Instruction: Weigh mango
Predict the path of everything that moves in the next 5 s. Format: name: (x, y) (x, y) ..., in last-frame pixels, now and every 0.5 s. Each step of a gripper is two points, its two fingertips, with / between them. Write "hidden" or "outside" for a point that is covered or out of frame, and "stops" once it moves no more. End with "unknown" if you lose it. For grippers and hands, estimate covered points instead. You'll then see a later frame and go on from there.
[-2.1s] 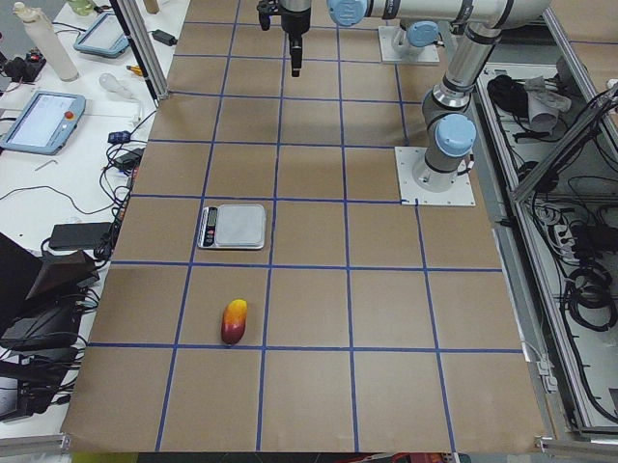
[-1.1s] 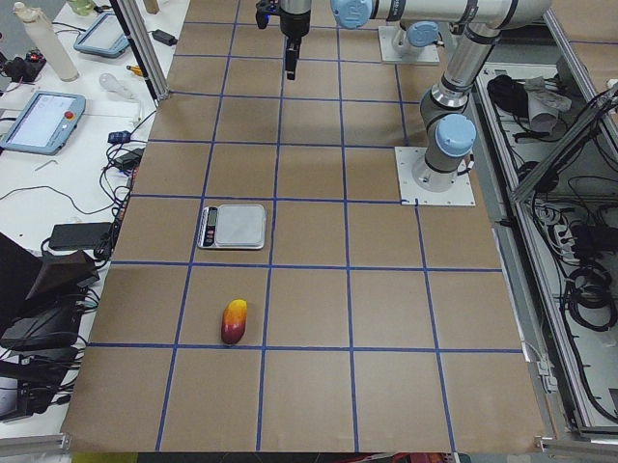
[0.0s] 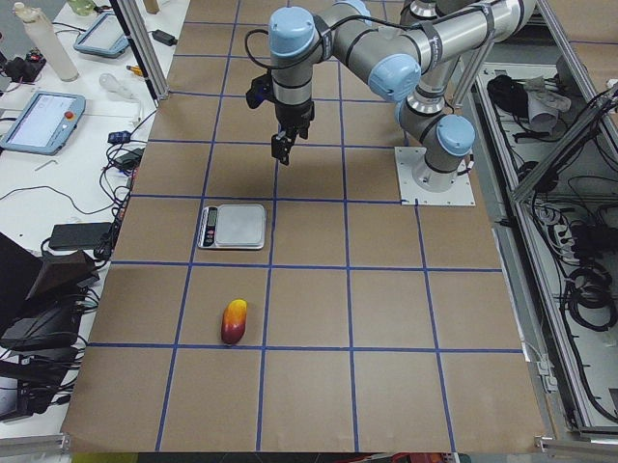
red-yellow mango: (234, 321) (234, 321) (234, 321) (234, 321) (234, 321) (234, 321) (234, 321) (234, 321) (234, 318) (234, 312) (234, 296)
robot's left gripper: (285, 164)/(302, 140) (267, 210)/(293, 189) (247, 252)/(278, 239) (233, 290)/(266, 281) (220, 311)/(254, 307) (225, 323)/(257, 320) (221, 324)/(252, 322) (222, 325)/(253, 324) (225, 325)/(252, 324) (226, 324)/(247, 324) (224, 302)/(246, 302)

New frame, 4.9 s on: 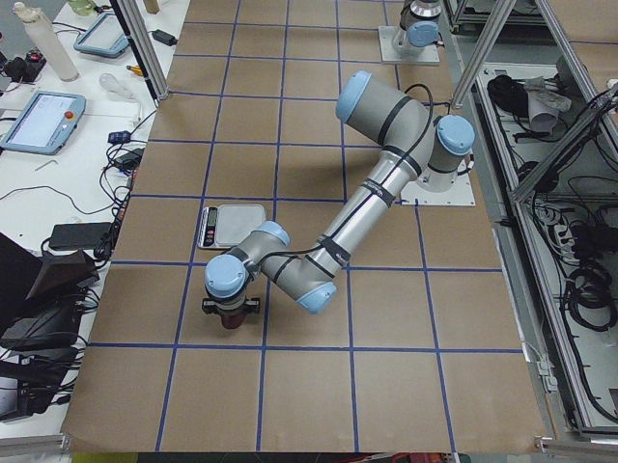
red-yellow mango: (234, 307) (234, 266) (233, 236) (232, 225) stops
robot's left gripper: (224, 310)/(245, 310) (226, 272)/(247, 272) (225, 239)/(245, 240) (225, 228)/(244, 228) (225, 227)/(244, 228) (219, 222)/(247, 223) (229, 205)/(260, 203) (258, 168)/(290, 160) (288, 144)/(312, 126) (297, 110)/(309, 88) (301, 81)/(305, 61)

